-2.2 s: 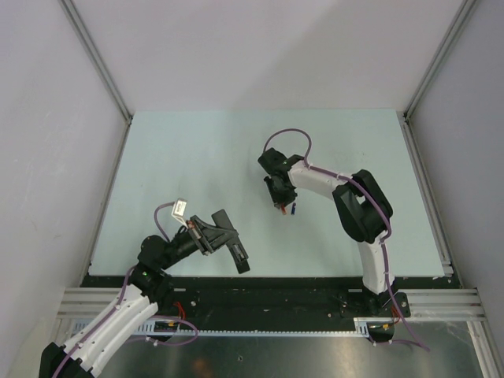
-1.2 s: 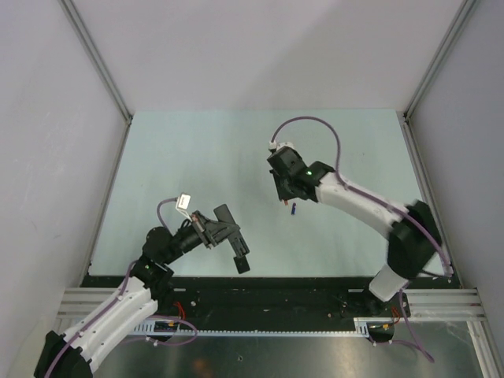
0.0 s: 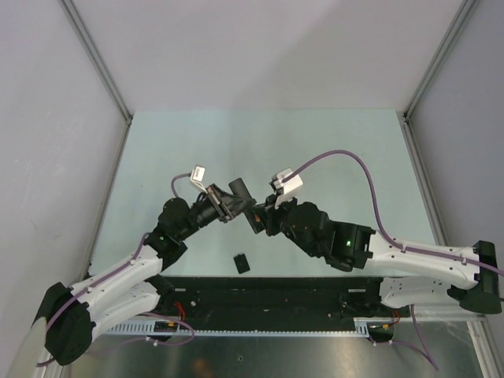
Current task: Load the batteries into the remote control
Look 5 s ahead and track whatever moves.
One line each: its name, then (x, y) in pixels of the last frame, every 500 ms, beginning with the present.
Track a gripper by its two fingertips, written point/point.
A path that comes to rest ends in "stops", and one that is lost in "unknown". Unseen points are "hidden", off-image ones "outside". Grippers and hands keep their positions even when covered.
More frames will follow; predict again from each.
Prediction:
red and orange battery: (257, 217) (260, 223) (260, 223) (261, 225) (261, 227) (261, 229) (260, 230) (258, 231) (257, 231) (256, 232) hidden
robot's right gripper: (256, 207)/(256, 207) (257, 207)/(257, 207) (258, 209)/(258, 209) (258, 213)/(258, 213) (259, 215)/(259, 215) (261, 220)/(261, 220) (258, 222)/(258, 222) (257, 223)/(257, 223) stops

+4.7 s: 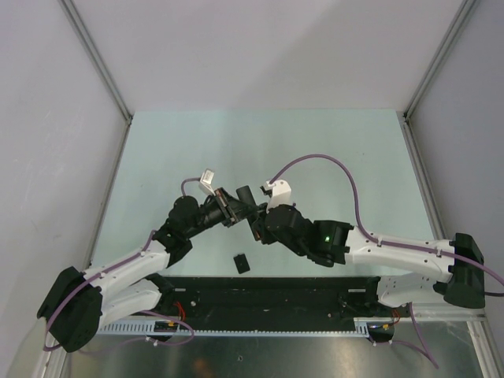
black remote control: (250, 213) (251, 212) (251, 211) (254, 209) (255, 207) (255, 206) stops
robot's right gripper: (255, 225)/(255, 225) (254, 224)/(257, 223) (253, 225)/(258, 223) (252, 227)/(261, 224) (250, 226)/(264, 222) (256, 223)/(265, 221) (253, 223)/(266, 219) (254, 222)/(268, 218) (254, 223)/(269, 218) (255, 222)/(271, 216) (255, 220)/(272, 212)

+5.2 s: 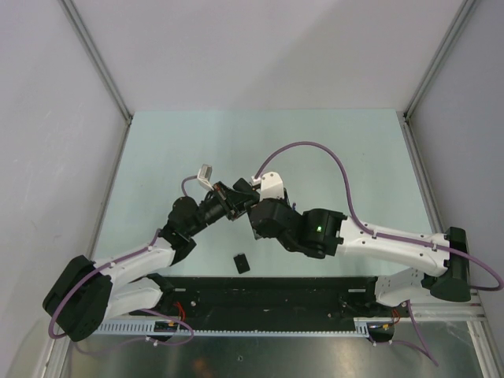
black remote control: (257, 203) (258, 203) (260, 204) (261, 206) (262, 207) (265, 211) stops
robot's left gripper: (261, 198)/(262, 197) (262, 198)/(262, 197) (263, 199)/(263, 199) (264, 202)/(265, 202) (265, 205)/(265, 204) (270, 208)/(271, 208) stops
robot's right gripper: (255, 218)/(272, 211) (256, 210)/(275, 202) (260, 206)/(279, 198) (261, 202)/(280, 194) (276, 193)/(295, 192) (272, 208)/(286, 212) (270, 212)/(282, 217) (264, 215)/(276, 221) (264, 217)/(275, 223) stops

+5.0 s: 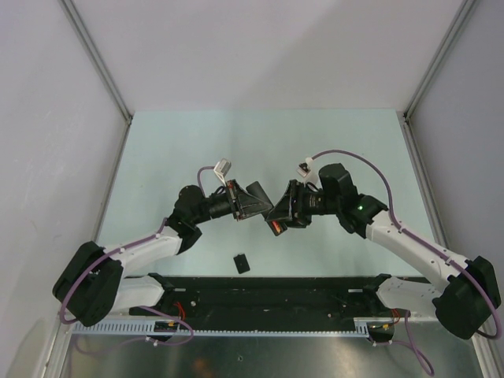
red and orange battery: (275, 225) (275, 226) (274, 227) (271, 229) (268, 225) (268, 218) stops
robot's right gripper: (266, 219)/(273, 223) (263, 222)/(269, 226) (263, 223)/(268, 226) (260, 228)/(264, 229) (257, 230)/(261, 231) (256, 223)/(265, 228) (268, 207)/(279, 212) (271, 209)/(281, 213) (267, 205)/(277, 211) (265, 207)/(274, 212) (265, 210)/(274, 214)

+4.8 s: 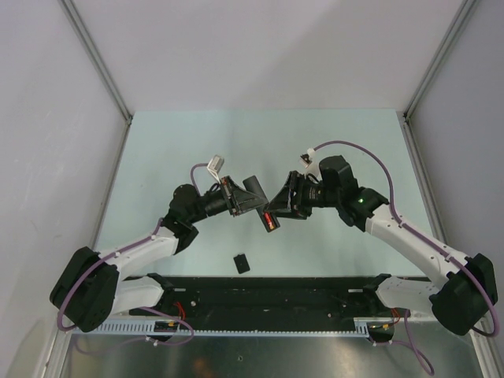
robot's right gripper: (265, 209)/(274, 214) (267, 209)/(278, 215) (271, 212)/(282, 216) (269, 215)/(281, 218) (266, 219)/(277, 221) (264, 218)/(277, 221) (268, 213)/(281, 216) (275, 219)/(289, 220) (273, 220)/(288, 221) (278, 207)/(295, 209) (269, 213)/(280, 215)

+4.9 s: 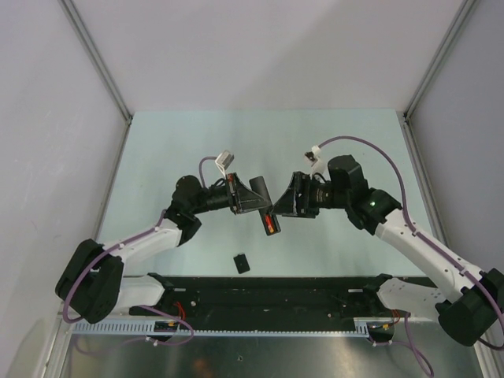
black remote control: (265, 206) (265, 203) (265, 203) (264, 202) (264, 201) (256, 213) (249, 222) (247, 224) stops
red and orange battery: (269, 224) (269, 221) (268, 220) (267, 218) (268, 219) (261, 231) (255, 239) (252, 241) stops
robot's left gripper: (271, 202)/(271, 201) (272, 199)/(272, 199) (272, 199)/(272, 199) (271, 199)/(271, 198) (271, 197)/(271, 197) (266, 206)/(266, 206) (254, 218)/(254, 218) (252, 220)/(252, 220) stops
robot's right gripper: (270, 211)/(282, 213) (267, 223)/(275, 224) (262, 227)/(265, 227) (261, 227)/(261, 227) (266, 214)/(276, 216) (293, 206)/(308, 210) (295, 221)/(308, 223) (290, 211)/(302, 212) stops

